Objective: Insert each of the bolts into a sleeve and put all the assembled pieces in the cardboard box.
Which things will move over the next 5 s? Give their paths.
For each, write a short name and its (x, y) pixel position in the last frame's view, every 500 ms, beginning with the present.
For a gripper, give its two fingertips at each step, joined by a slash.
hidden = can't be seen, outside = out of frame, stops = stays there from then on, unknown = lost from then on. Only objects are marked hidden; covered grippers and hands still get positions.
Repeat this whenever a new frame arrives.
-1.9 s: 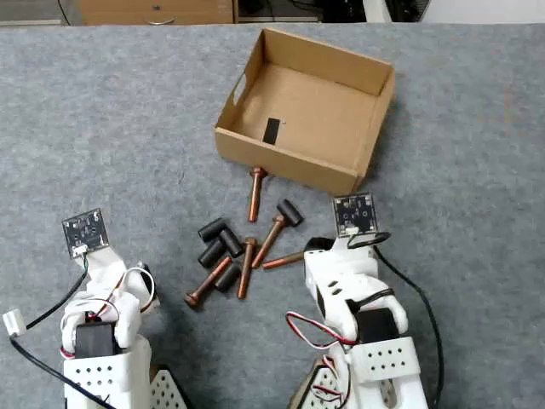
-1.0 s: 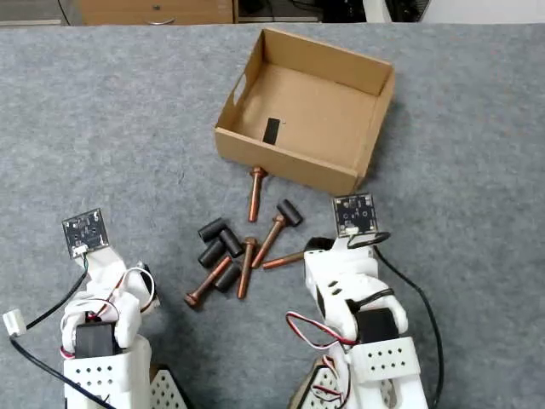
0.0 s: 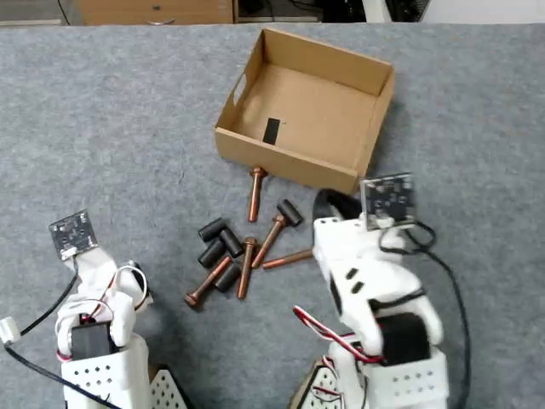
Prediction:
black sleeve: (290, 212) (290, 212) (290, 212) (290, 212) (290, 212) (289, 209) (289, 207) hidden hidden (416, 158) (445, 191)
left gripper: (127, 268)/(136, 263) (121, 267)/(130, 262) (121, 268)/(130, 263) (121, 268)/(130, 263) (121, 268)/(130, 263) (121, 268)/(130, 263) (120, 267)/(130, 263) (113, 261)/(125, 257) (113, 239)/(128, 235) (195, 188)/(216, 187) (238, 185)/(260, 185)
right gripper: (319, 194)/(330, 192) (311, 177)/(334, 170) (281, 211)/(303, 204) (278, 214)/(301, 206) (279, 215)/(300, 208) (280, 213)/(299, 206) (283, 208)/(298, 201) (301, 166)/(317, 161) (379, 112)/(397, 111) (404, 148)/(429, 148) (428, 190)/(457, 195)

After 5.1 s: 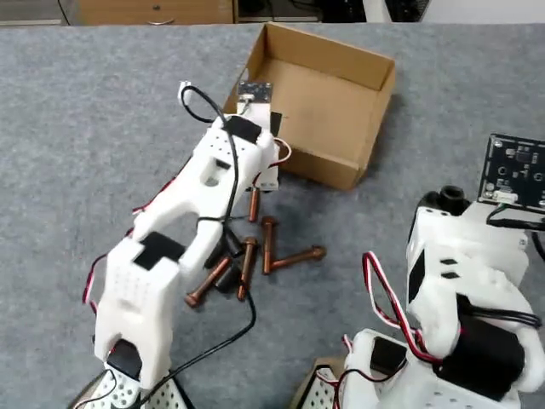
black sleeve: (452, 199) (455, 194) (452, 193) (451, 193) (404, 179) (324, 212) (279, 229) (261, 236) (259, 235) (253, 241) (253, 241)
copper bolt: (255, 193) (255, 193) (255, 195) (246, 199) (245, 122) (230, 171) (246, 184) (254, 193) (249, 198) (244, 203) (243, 212)
left gripper: (244, 187)/(266, 187) (246, 189)/(263, 189) (248, 189)/(262, 190) (242, 189)/(255, 190) (236, 101)/(252, 99) (218, 149)/(234, 147) (231, 161)/(251, 162) (238, 170)/(259, 174) (232, 175)/(253, 179) (227, 182)/(248, 185) (225, 195)/(249, 199)
right gripper: (434, 197)/(464, 204) (438, 190)/(468, 199) (435, 190)/(465, 198) (434, 190)/(464, 198) (391, 177)/(419, 181) (313, 211)/(336, 207) (269, 230)/(291, 221) (252, 238)/(272, 227) (249, 238)/(270, 226) (243, 245)/(262, 232) (243, 245)/(262, 231)

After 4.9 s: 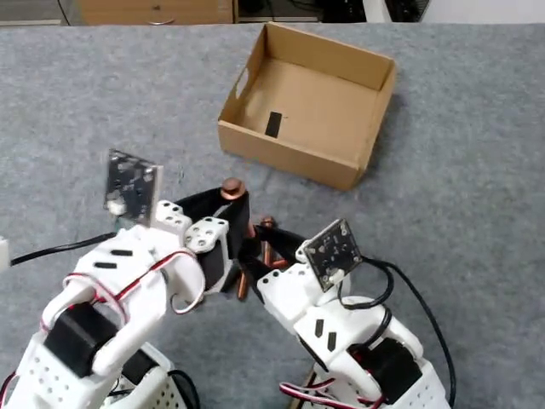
black sleeve: (253, 241) (253, 241) (253, 241) (279, 223) (322, 192) (343, 118) (334, 61) hidden hidden hidden hidden
copper bolt: (242, 209) (249, 225) (252, 235) (278, 222) (321, 197) (342, 126) (335, 82) (345, 118) hidden hidden hidden
left gripper: (223, 192)/(245, 194) (233, 209)/(263, 216) (238, 218)/(272, 228) (206, 202)/(243, 206) (153, 172)/(192, 166) (116, 221)/(129, 216) (122, 274)/(135, 271) stops
right gripper: (243, 245)/(262, 231) (243, 245)/(262, 231) (243, 245)/(262, 231) (268, 224)/(289, 214) (310, 188)/(334, 185) (331, 113)/(356, 115) (327, 69)/(346, 71) (339, 110)/(357, 114) (345, 121)/(366, 125) (312, 143)/(334, 142) (268, 167)/(291, 160)

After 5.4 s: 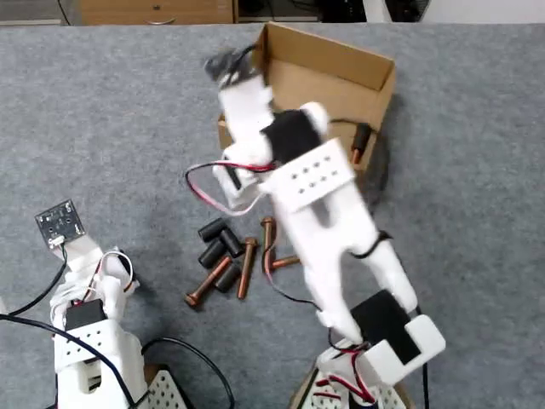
black sleeve: (231, 242) (231, 242) (231, 242) (232, 242) (243, 233) (289, 192) (334, 151) (366, 186) (395, 241) (406, 261) (405, 258)
left gripper: (122, 275)/(135, 272) (122, 275)/(135, 272) (122, 275)/(135, 272) (122, 275)/(135, 272) (122, 273)/(134, 269) (120, 261)/(134, 258) (119, 249)/(134, 246) (169, 242)/(186, 240) (232, 235)/(251, 235) (258, 233)/(278, 235) (259, 234)/(278, 237)
right gripper: (233, 186)/(256, 175) (227, 212)/(249, 200) (221, 238)/(242, 226) (223, 245)/(242, 233) (235, 238)/(252, 229) (279, 199)/(299, 192) (323, 161)/(347, 155) (353, 193)/(379, 192) (381, 242)/(408, 247) (391, 260)/(418, 267) (389, 257)/(417, 264)

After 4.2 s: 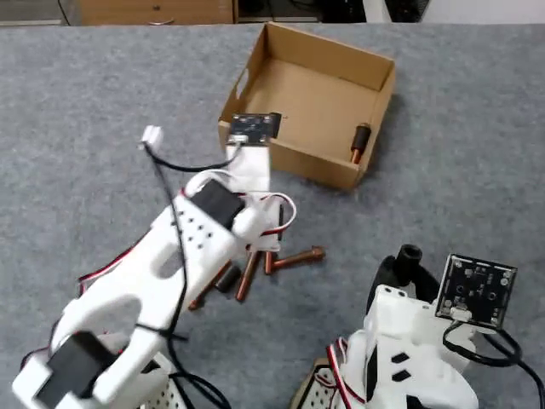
black sleeve: (407, 263) (406, 260) (404, 256) (403, 253) (404, 250) (405, 246) (352, 245) (285, 245) (231, 246) (226, 249) (222, 252)
copper bolt: (269, 245) (269, 245) (269, 245) (269, 245) (273, 223) (278, 202) (240, 203) (192, 209) (156, 214) (171, 213) (186, 212)
left gripper: (257, 233)/(278, 233) (259, 234)/(278, 235) (260, 235)/(278, 237) (261, 236)/(278, 239) (267, 213)/(283, 217) (273, 190)/(288, 194) (231, 192)/(247, 193) (178, 200)/(196, 197) (138, 206)/(157, 201) (154, 204)/(172, 199) (169, 202)/(188, 197)
right gripper: (392, 262)/(419, 269) (390, 258)/(418, 266) (389, 255)/(417, 263) (387, 252)/(416, 260) (389, 249)/(417, 256) (390, 245)/(418, 253) (339, 247)/(364, 248) (274, 250)/(296, 243) (222, 253)/(241, 240) (217, 256)/(237, 243) (212, 259)/(232, 247)

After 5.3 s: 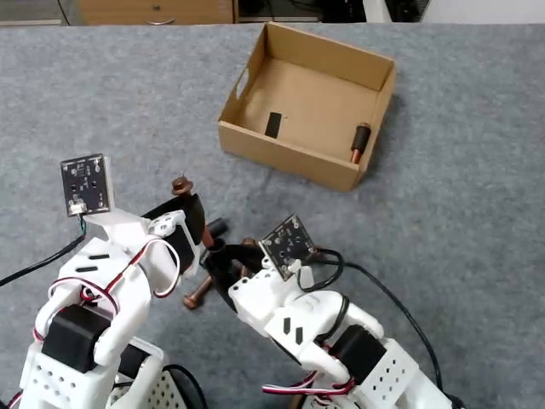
black sleeve: (219, 254) (220, 254) (220, 254) (225, 248) (259, 215) (340, 140) (399, 87) hidden hidden (348, 128) (348, 128)
copper bolt: (195, 211) (203, 221) (211, 230) (222, 241) (259, 222) (340, 148) (384, 99) (354, 109) (347, 129) (347, 135) (347, 135)
left gripper: (179, 200)/(197, 196) (187, 208)/(210, 204) (194, 216)/(224, 212) (197, 222)/(232, 219) (185, 222)/(223, 218) (164, 226)/(191, 221) (152, 242)/(164, 240) (140, 244)/(151, 242) stops
right gripper: (209, 261)/(230, 249) (211, 261)/(231, 249) (212, 261)/(231, 249) (217, 254)/(236, 242) (249, 219)/(270, 210) (328, 138)/(352, 138) (373, 88)/(397, 91) (347, 98)/(366, 101) (340, 116)/(359, 120) (351, 102)/(375, 106) (369, 78)/(394, 82)

